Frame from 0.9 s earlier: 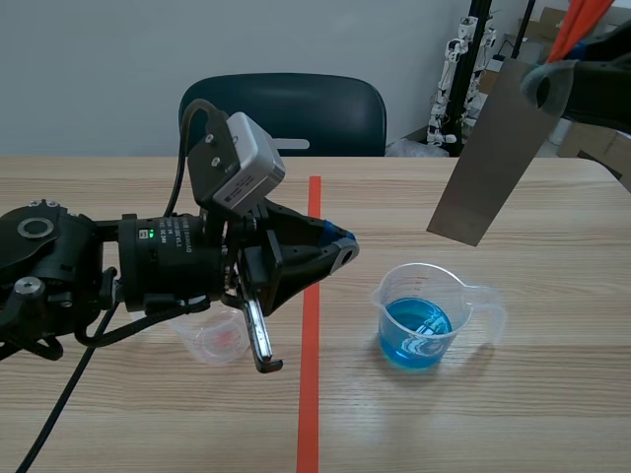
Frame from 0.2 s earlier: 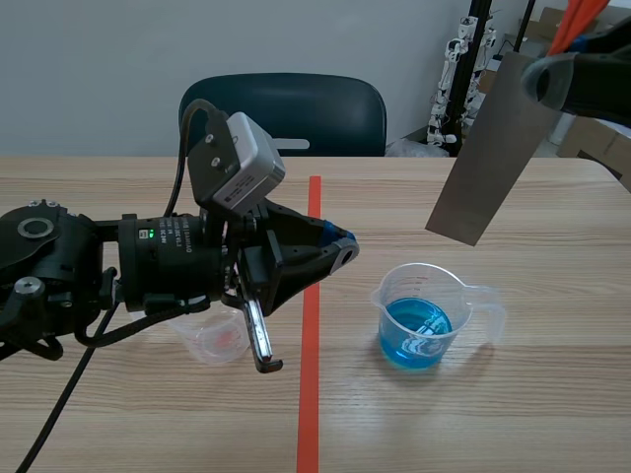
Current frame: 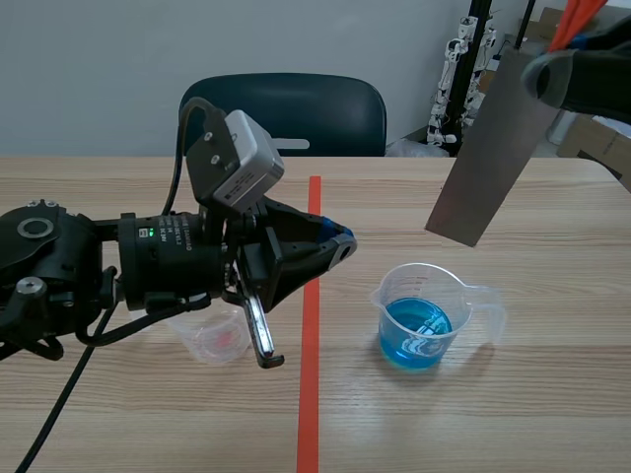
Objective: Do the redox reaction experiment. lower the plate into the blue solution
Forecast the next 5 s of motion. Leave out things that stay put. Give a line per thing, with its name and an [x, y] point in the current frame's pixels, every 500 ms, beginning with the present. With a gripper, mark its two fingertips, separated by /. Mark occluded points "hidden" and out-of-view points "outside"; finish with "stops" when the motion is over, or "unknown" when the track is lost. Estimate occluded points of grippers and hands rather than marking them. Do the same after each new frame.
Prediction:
metal plate with red tab: [500, 136] [501, 138] [501, 145] [488, 173] [459, 205] [448, 234] [437, 252] [429, 274] [425, 277] stops
robot's left gripper: [346, 242]/[346, 242] [260, 257]/[260, 257] [180, 362]/[180, 362] [106, 466]/[106, 466] [105, 444]/outside [139, 452]/outside [139, 451]/outside [138, 451]/outside [136, 449]/outside [130, 444]/outside [130, 444]/outside
robot's right gripper: [544, 70]/[544, 69] [543, 73]/[543, 71] [542, 78]/[542, 77] [517, 115]/[518, 114] [479, 160]/[480, 159] [463, 192]/[464, 191] [451, 214]/[451, 213] [432, 253]/[433, 251] [432, 251]/[433, 250] [430, 249]/[431, 248] [428, 257]/[429, 256]

